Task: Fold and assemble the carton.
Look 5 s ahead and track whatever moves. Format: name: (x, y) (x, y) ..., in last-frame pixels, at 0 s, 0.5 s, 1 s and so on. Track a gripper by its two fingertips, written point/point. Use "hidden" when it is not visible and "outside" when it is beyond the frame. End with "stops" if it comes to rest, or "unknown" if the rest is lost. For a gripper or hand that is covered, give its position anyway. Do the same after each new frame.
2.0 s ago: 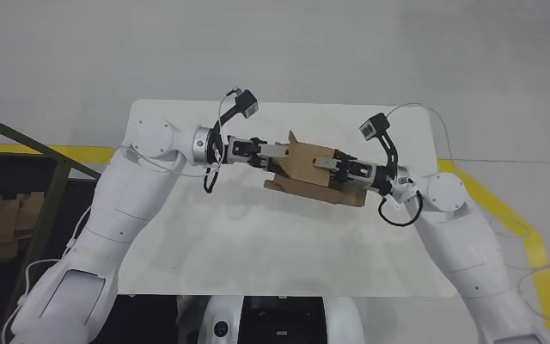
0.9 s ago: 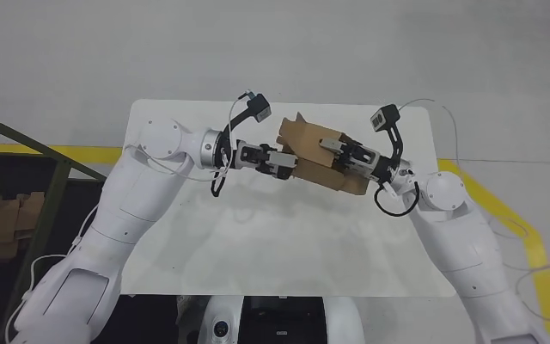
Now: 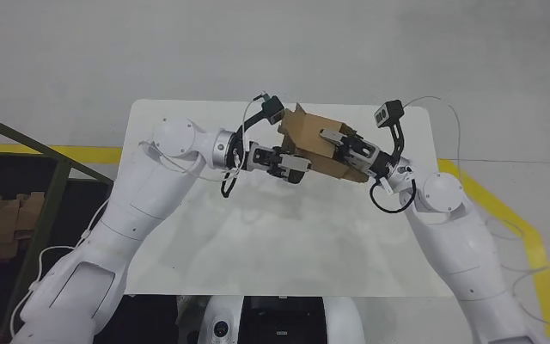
brown cardboard carton: (321, 145) (317, 141) (320, 138) (324, 150) (336, 165) (342, 167) stops
robot's left gripper: (305, 172)/(309, 166) (301, 167)/(305, 159) (301, 167)/(304, 160) (292, 165)/(292, 157) (269, 161)/(272, 161) (261, 142)/(272, 168) (261, 142)/(272, 168) (253, 121)/(262, 153) (260, 125)/(271, 171) (259, 129)/(269, 180) (259, 140)/(269, 189)
robot's right gripper: (321, 130)/(321, 131) (317, 132)/(317, 133) (311, 137)/(311, 137) (323, 136)/(323, 136) (337, 152)/(336, 152) (342, 153)/(342, 153) stops

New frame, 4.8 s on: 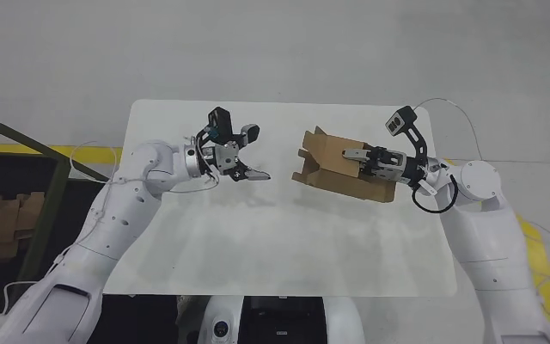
brown cardboard carton: (343, 167) (340, 165) (334, 167) (333, 168) (331, 169) stops
robot's left gripper: (259, 129)/(269, 180) (270, 158)/(275, 208) (292, 169)/(287, 224) (302, 173)/(291, 229) (306, 169)/(293, 227) (306, 164)/(295, 221) (306, 160)/(297, 217) (307, 163)/(301, 209) (307, 164)/(302, 202) (304, 168)/(301, 194) (302, 162)/(300, 184)
robot's right gripper: (342, 152)/(342, 152) (341, 150)/(341, 150) (334, 153)/(333, 153) (332, 155)/(332, 155) (328, 158)/(328, 159) (324, 162)/(324, 162) (323, 163)/(323, 163) (323, 163)/(323, 163) (326, 164)/(325, 164) stops

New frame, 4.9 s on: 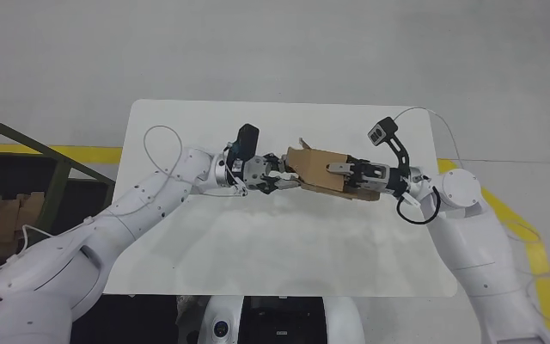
brown cardboard carton: (331, 173) (331, 172) (331, 171) (331, 170) (330, 171) (331, 173) (328, 179) (322, 187) (323, 186) (323, 183) (324, 181)
robot's left gripper: (302, 163)/(300, 187) (308, 166)/(305, 186) (307, 168)/(305, 185) (304, 169)/(303, 181) (311, 168)/(310, 181) (303, 160)/(303, 173) (278, 132)/(280, 147) (278, 122)/(285, 164) (286, 131)/(291, 164) (289, 139)/(292, 172) (296, 142)/(299, 176)
robot's right gripper: (326, 166)/(326, 166) (325, 168)/(325, 168) (328, 164)/(328, 164) (327, 161)/(327, 161) (325, 163)/(325, 163) (328, 161)/(328, 161) (323, 173)/(323, 173) (316, 182)/(316, 182) (317, 181)/(317, 181) (320, 174)/(320, 174) (318, 175)/(318, 175)

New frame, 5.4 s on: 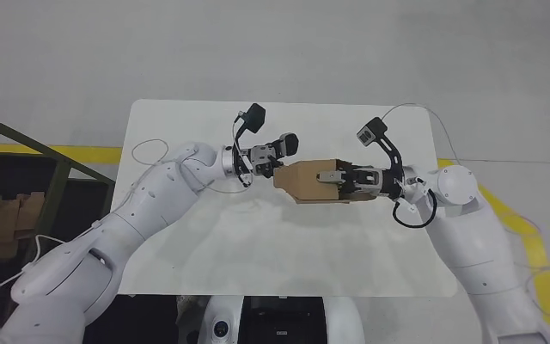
brown cardboard carton: (322, 181) (333, 173) (333, 168) (331, 169) (333, 165) (335, 164) (331, 166) (328, 169) (327, 172) (329, 170) (332, 169)
robot's left gripper: (298, 141)/(301, 175) (292, 137)/(295, 169) (293, 146)/(295, 178) (301, 148)/(304, 178) (298, 143)/(302, 173) (279, 134)/(281, 165) (276, 129)/(284, 158) (273, 129)/(286, 155) (278, 134)/(289, 159) (281, 133)/(287, 159) (288, 139)/(293, 166)
robot's right gripper: (317, 176)/(317, 176) (328, 165)/(328, 165) (330, 159)/(330, 159) (327, 159)/(326, 160) (330, 155)/(330, 155) (335, 150)/(335, 150) (323, 156)/(324, 157) (318, 159)/(318, 159) (313, 163)/(313, 163) (316, 161)/(316, 161) (316, 160)/(316, 160)

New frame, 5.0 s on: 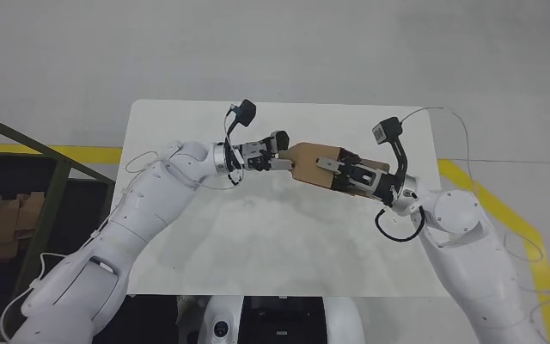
brown cardboard carton: (332, 169) (325, 172) (320, 176) (322, 177) (323, 178) (325, 179) (323, 179) (323, 179) (315, 183) (307, 187) (298, 192)
robot's left gripper: (288, 139)/(293, 166) (284, 129)/(287, 155) (281, 125)/(282, 150) (287, 133)/(287, 156) (290, 138)/(289, 164) (294, 147)/(294, 170) (299, 150)/(297, 173) (303, 151)/(301, 174) (285, 136)/(285, 159) (264, 127)/(274, 171) (247, 141)/(259, 187)
robot's right gripper: (316, 160)/(316, 160) (314, 164)/(314, 164) (309, 168)/(309, 168) (308, 169)/(308, 169) (314, 165)/(313, 165) (312, 170)/(312, 170) (311, 169)/(311, 170) (311, 169)/(311, 170) (311, 171)/(311, 171) (291, 179)/(291, 179) (282, 185)/(282, 185)

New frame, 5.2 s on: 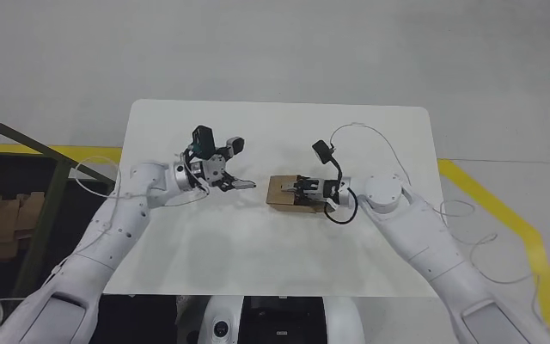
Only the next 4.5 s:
brown cardboard carton: (294, 194) (297, 196) (314, 206) (307, 204) (300, 202) stops
robot's left gripper: (243, 141)/(255, 188) (238, 143)/(249, 191) (241, 152)/(250, 201) (243, 150)/(251, 199) (247, 151)/(255, 199) (254, 166)/(259, 214) (266, 170)/(270, 219) (268, 170)/(271, 219) (266, 178)/(268, 226) (275, 180)/(275, 228)
robot's right gripper: (280, 186)/(281, 187) (280, 181)/(290, 190) (297, 183)/(311, 198) (286, 173)/(298, 194) (285, 175)/(301, 197) (306, 182)/(322, 194) (322, 185)/(329, 188) (321, 187)/(328, 189) (319, 204)/(327, 203) (311, 213)/(318, 212)

